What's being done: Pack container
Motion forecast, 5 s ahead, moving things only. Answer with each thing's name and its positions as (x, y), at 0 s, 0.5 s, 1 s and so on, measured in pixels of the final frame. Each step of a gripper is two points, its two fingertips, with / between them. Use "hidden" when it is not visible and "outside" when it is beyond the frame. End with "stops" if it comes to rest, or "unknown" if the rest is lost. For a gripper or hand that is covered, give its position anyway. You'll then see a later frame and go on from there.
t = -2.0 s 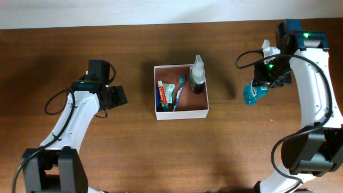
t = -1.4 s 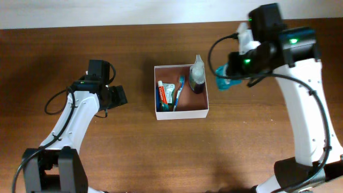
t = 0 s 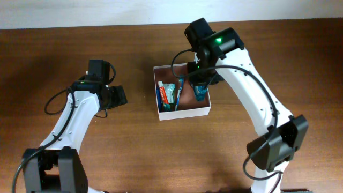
robot's right gripper: (197, 82)/(204, 81) (197, 83)/(205, 82) (198, 84)/(205, 83) (197, 89)/(204, 88) (197, 91)/(204, 90) (197, 91)/(207, 89) (197, 91)/(210, 89) (197, 89)/(212, 85) (200, 77)/(215, 74) (235, 76)/(235, 76) (224, 90)/(224, 90)

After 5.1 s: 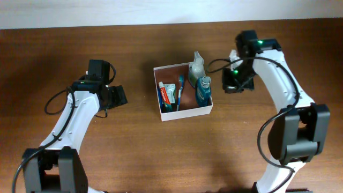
robot's right gripper: (226, 92)/(226, 92) (216, 102)/(216, 103) (212, 103)/(212, 103) (212, 106)/(212, 106) (211, 109)/(211, 109) (213, 104)/(213, 104) (245, 87)/(245, 87) (258, 128)/(261, 126) (230, 173)/(262, 151) (230, 173)/(262, 150) (240, 159)/(275, 133)

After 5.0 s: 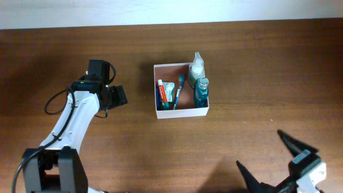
robot's left gripper: (95, 108)/(120, 100) (95, 108)/(120, 100) (95, 108)/(120, 100) (95, 108)/(120, 100) (95, 108)/(120, 100) (95, 108)/(120, 100) (95, 108)/(120, 100) (95, 108)/(120, 100) (95, 108)/(120, 100) (95, 108)/(120, 100) (89, 99)/(115, 90)
robot's right gripper: (240, 159)/(275, 133) (226, 152)/(254, 120) (218, 139)/(243, 116) (227, 121)/(257, 108) (233, 119)/(261, 111) (235, 120)/(264, 115) stops

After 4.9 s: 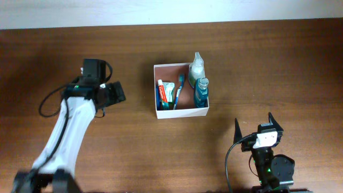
robot's left gripper: (92, 103)/(118, 94) (65, 97)/(96, 85) (34, 125)/(70, 112) (49, 156)/(83, 142) (65, 157)/(95, 144) (73, 144)/(101, 134) (79, 125)/(105, 118) (83, 120)/(114, 119) (89, 121)/(119, 122) (89, 123)/(118, 123) (84, 124)/(113, 122)

